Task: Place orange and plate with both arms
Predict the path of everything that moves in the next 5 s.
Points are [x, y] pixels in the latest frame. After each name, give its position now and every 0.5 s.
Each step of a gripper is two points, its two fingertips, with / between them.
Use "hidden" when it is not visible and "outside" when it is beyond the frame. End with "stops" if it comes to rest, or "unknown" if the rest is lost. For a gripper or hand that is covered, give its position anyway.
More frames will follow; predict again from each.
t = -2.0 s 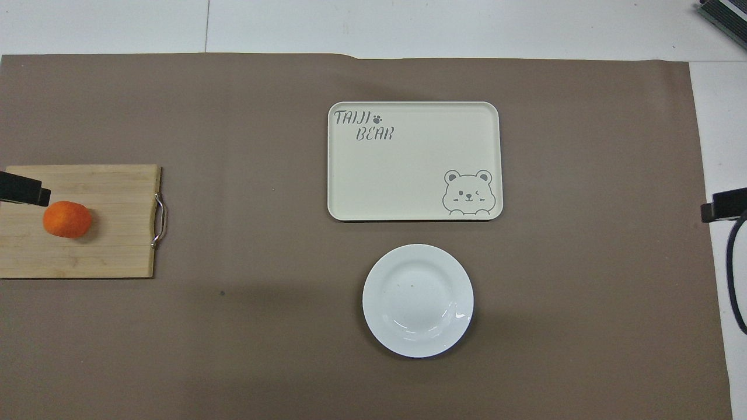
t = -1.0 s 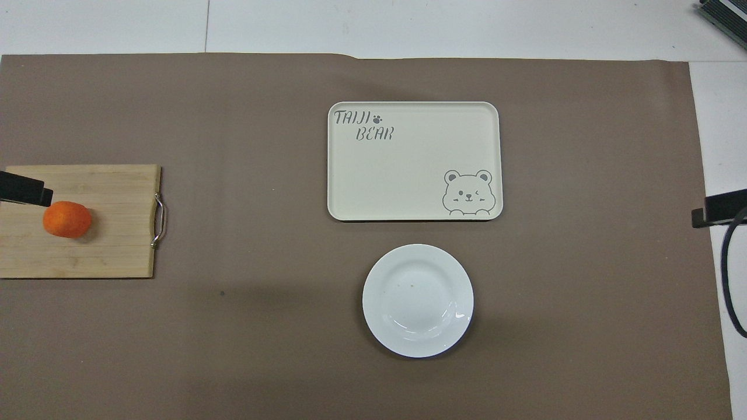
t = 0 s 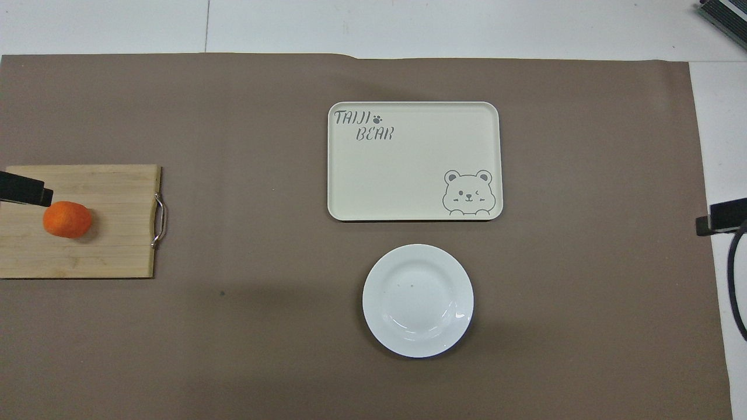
orange: [68, 219] [68, 219] [68, 219] [68, 219] [68, 219] [68, 219] [68, 219] [68, 219] [71, 216] [86, 203] [180, 199]
robot's left gripper: [41, 196]/outside [41, 195]/outside [36, 189]/outside [21, 178]/outside [28, 181]/outside [59, 191]/[7, 189] [71, 204]/[25, 203] [84, 213]/[42, 214] [77, 216]/[44, 217] [92, 203]/[58, 199] [196, 196]/[162, 190]
robot's right gripper: outside/[704, 227] outside/[704, 227] outside/[704, 227] outside/[704, 227] outside/[704, 227] outside/[705, 227] outside/[705, 227] outside/[711, 227] outside/[720, 221] stops

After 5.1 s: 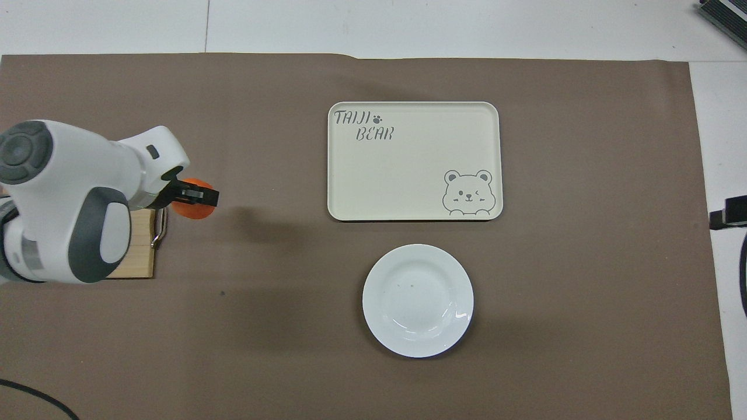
orange: [194, 198] [326, 232] hidden hidden hidden [412, 287] stops
robot's left gripper: [213, 197]/[179, 191] [344, 230]/[310, 224] [419, 277]/[385, 269] [434, 290]/[392, 281] [397, 268]/[351, 263] [280, 213]/[233, 210] [188, 200]/[137, 196] [119, 192]/[58, 188] [69, 179]/[2, 175] [71, 185]/[4, 181] [71, 188]/[3, 183]
robot's right gripper: outside/[717, 221] outside/[717, 221] outside/[717, 222] outside/[721, 223] outside/[717, 231] [734, 240]/[674, 234] [592, 242]/[550, 242] [523, 256]/[494, 256] [490, 277]/[469, 278] [477, 296]/[459, 296] [467, 306]/[449, 305]

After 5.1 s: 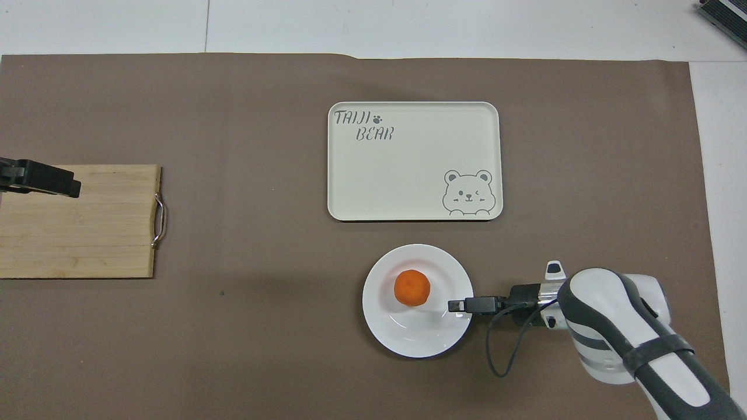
orange: [412, 287] [411, 287] [406, 287] [407, 277] [409, 243] [409, 179] [407, 149] [409, 162] stops
white round plate: [418, 300] [417, 300] [416, 300] [415, 290] [414, 256] [414, 194] [413, 163] [417, 174] stops
robot's right gripper: [467, 307]/[449, 306] [454, 310]/[449, 309] [452, 309]/[451, 308] [452, 301]/[451, 301] [451, 272]/[451, 272] [450, 214]/[449, 213] [446, 181]/[445, 180] [452, 190]/[452, 189] [452, 190]/[451, 188] [469, 188]/[457, 175] [535, 178]/[505, 164]

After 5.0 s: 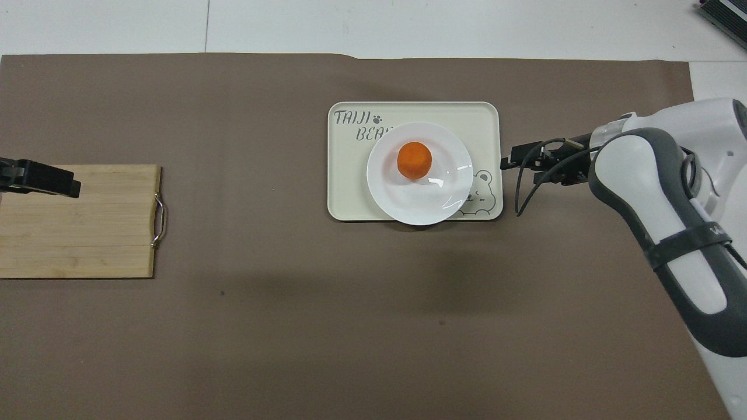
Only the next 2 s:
robot's right gripper: [534, 178]/[504, 164] [608, 188]/[562, 178] [711, 209]/[654, 198] [740, 217]/[676, 207] outside/[707, 216]

